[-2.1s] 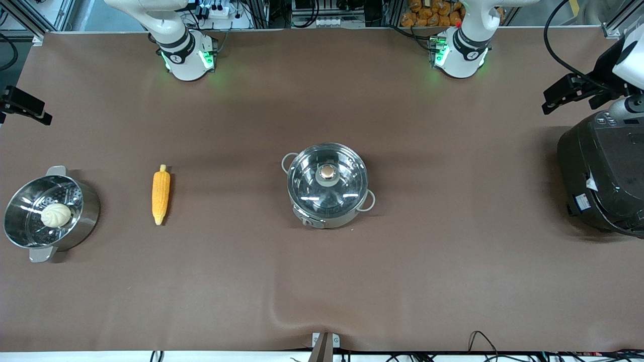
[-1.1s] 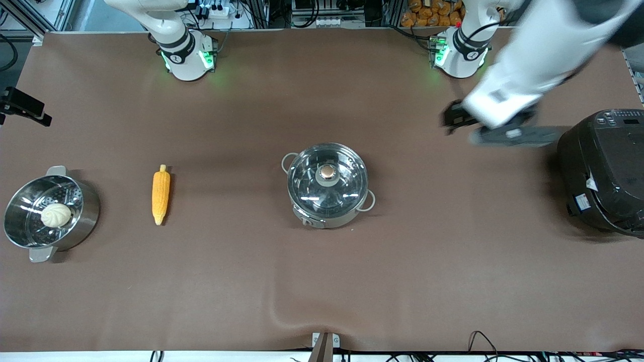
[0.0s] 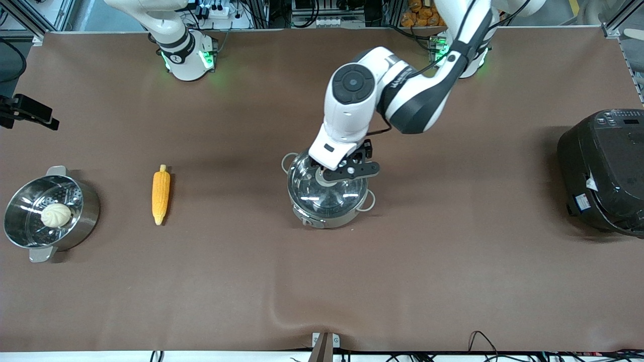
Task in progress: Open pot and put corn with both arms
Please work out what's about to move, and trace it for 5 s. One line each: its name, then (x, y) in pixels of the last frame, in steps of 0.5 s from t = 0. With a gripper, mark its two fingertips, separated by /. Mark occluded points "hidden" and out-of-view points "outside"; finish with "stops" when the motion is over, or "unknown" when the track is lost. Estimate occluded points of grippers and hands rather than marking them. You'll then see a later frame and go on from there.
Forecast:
glass pot lid: (328, 179) (328, 179) (328, 179) (328, 179) (328, 179) (328, 179) (335, 180) (370, 181) (450, 185) (513, 196) (492, 205)
robot's left gripper: (322, 167)/(354, 162) (313, 173)/(344, 169) (310, 174)/(340, 171) (313, 177)/(343, 174) (315, 177)/(341, 175) (319, 177)/(334, 176) (320, 176)/(337, 175) (358, 177)/(377, 174) (451, 178)/(471, 175) (516, 196)/(534, 194) (492, 207)/(507, 206)
robot's right gripper: (15, 125)/(56, 126) (18, 128)/(59, 130) (47, 157)/(83, 159) (74, 165)/(106, 167) (96, 175)/(125, 177) (126, 186)/(152, 189) (140, 193)/(166, 192) (150, 194)/(175, 192) (152, 194)/(173, 193) (156, 195)/(168, 194) (158, 192)/(168, 193)

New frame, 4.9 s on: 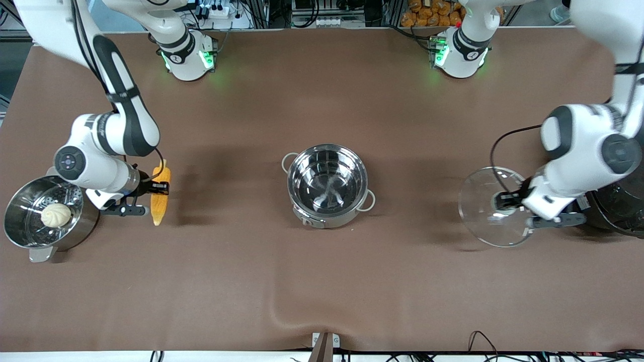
glass pot lid: (499, 206) (466, 197) (454, 192) stops
yellow corn cob: (160, 194) (222, 195) (299, 187) (323, 189) (326, 186) stops
robot's left gripper: (500, 207)/(516, 205) (461, 198)/(476, 197) (451, 191)/(465, 190) (458, 188)/(487, 185) (509, 168)/(545, 163) (543, 141)/(584, 134) (554, 119)/(596, 111) (555, 114)/(598, 106) (550, 111)/(593, 105) stops
robot's right gripper: (156, 191)/(166, 192) (210, 200)/(221, 202) (303, 182)/(314, 185) (319, 188)/(332, 191) (298, 188)/(326, 197) (187, 215)/(215, 224) (90, 175)/(121, 180) (47, 140)/(87, 142) (41, 141)/(82, 142) (34, 137)/(75, 139) (33, 135)/(74, 136)

